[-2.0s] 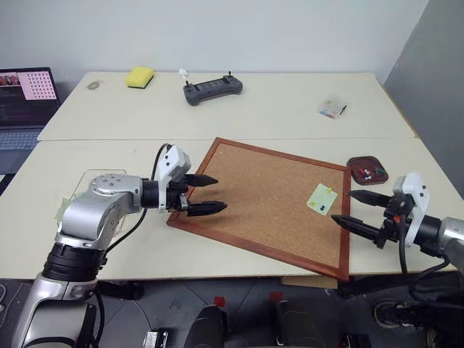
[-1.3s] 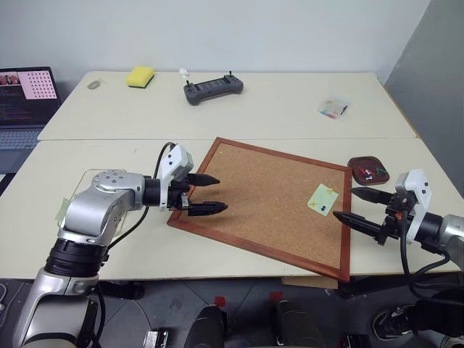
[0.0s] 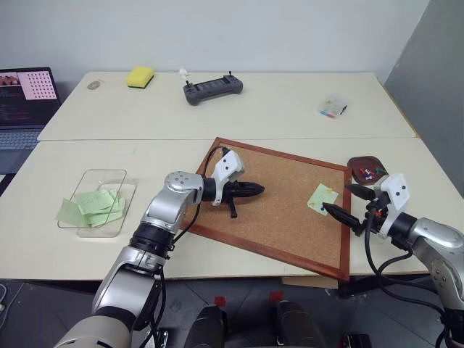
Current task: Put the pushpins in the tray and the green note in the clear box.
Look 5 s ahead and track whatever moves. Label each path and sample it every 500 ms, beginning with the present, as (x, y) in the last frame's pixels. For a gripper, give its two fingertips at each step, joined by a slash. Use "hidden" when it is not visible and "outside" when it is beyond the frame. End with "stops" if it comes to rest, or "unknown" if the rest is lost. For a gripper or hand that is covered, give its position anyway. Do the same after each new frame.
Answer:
yellow pushpin: (329, 190) (329, 190) (329, 190) (328, 191) (331, 192) (339, 174) (372, 161) (371, 166) (370, 171) stops
left gripper: (264, 188)/(264, 190) (262, 199)/(262, 202) (262, 201)/(262, 203) (262, 201)/(262, 203) (265, 198)/(265, 200) (263, 197)/(263, 199) stops
right gripper: (345, 186)/(322, 204) (337, 181)/(315, 196) (334, 183)/(317, 193) (328, 189)/(326, 190) (331, 190)/(329, 192) (339, 171)/(337, 173) (373, 159)/(370, 159) (373, 161)/(365, 163) (374, 164)/(360, 166) (358, 173)/(340, 182) (335, 189)/(318, 204)

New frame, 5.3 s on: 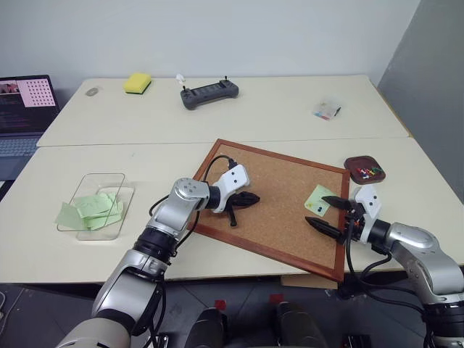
blue pushpin: (320, 209) (319, 206) (318, 202) (317, 192) (357, 163) (371, 161) (369, 171) stops
right gripper: (321, 198)/(304, 217) (320, 197)/(308, 212) (317, 197)/(311, 204) (315, 190)/(314, 192) (357, 161)/(355, 162) (372, 158)/(369, 159) (373, 164)/(363, 165) (364, 167)/(346, 173) (333, 182)/(317, 194) (307, 195)/(295, 210) (304, 200)/(303, 202)

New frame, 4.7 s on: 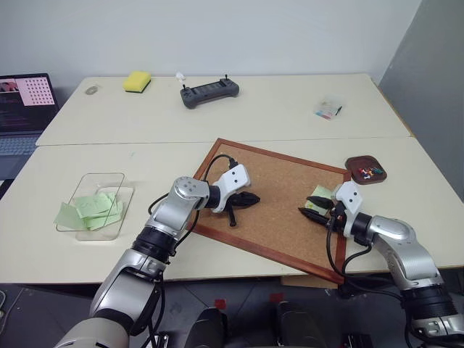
green paper note: (320, 200) (321, 203) (319, 191) (313, 179) (303, 191) (294, 203) (290, 205) (287, 209) (280, 223) (290, 195) (289, 178)
yellow pushpin: (310, 204) (306, 200) (302, 187) (294, 180) (283, 198) (277, 215) (273, 221) (274, 217) (275, 211) (290, 178) (291, 159)
left gripper: (260, 198)/(260, 200) (260, 198)/(260, 200) (260, 198)/(261, 200) (264, 186)/(265, 189) (271, 176)/(274, 177) (280, 191)/(286, 192) (284, 201)/(290, 202) (285, 200)/(287, 201) (282, 199)/(285, 200) (268, 164)/(271, 168) (269, 162)/(279, 175)
right gripper: (306, 198)/(298, 208) (304, 197)/(302, 199) (300, 184)/(299, 186) (291, 178)/(290, 180) (280, 196)/(279, 199) (273, 213)/(273, 216) (269, 220)/(270, 223) (270, 216)/(271, 219) (271, 209)/(272, 213) (288, 176)/(287, 179) (290, 156)/(288, 159)

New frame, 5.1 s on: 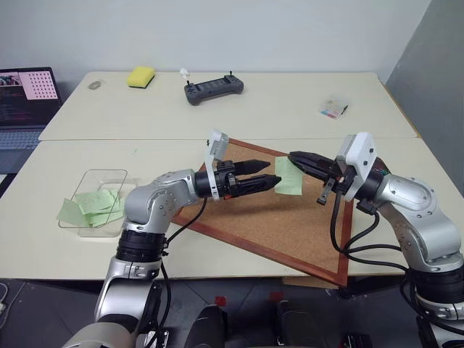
green paper note: (289, 175) (278, 179) (276, 178) (276, 175) (283, 179) (293, 187) (287, 194) (289, 194) (213, 181) (136, 168) (86, 167)
yellow pushpin: (291, 157) (279, 159) (277, 159) (276, 157) (326, 156) (375, 158) (372, 166) (374, 165) (376, 166) stops
left gripper: (270, 164)/(281, 179) (278, 166)/(290, 177) (282, 169)/(289, 175) (286, 172)/(287, 173) (292, 178)/(293, 180) (301, 186)/(302, 188) (295, 193)/(296, 195) (297, 193)/(298, 195) (218, 179)/(220, 181) (139, 166)/(141, 167) (88, 165)/(91, 165)
right gripper: (289, 153)/(288, 157) (278, 156)/(276, 160) (276, 156)/(274, 159) (276, 154)/(273, 157) (326, 153)/(324, 155) (376, 156)/(373, 156) (374, 163)/(368, 164) (381, 159)/(360, 163) (337, 159)/(320, 175) (293, 159)/(279, 187) (264, 162)/(254, 198)

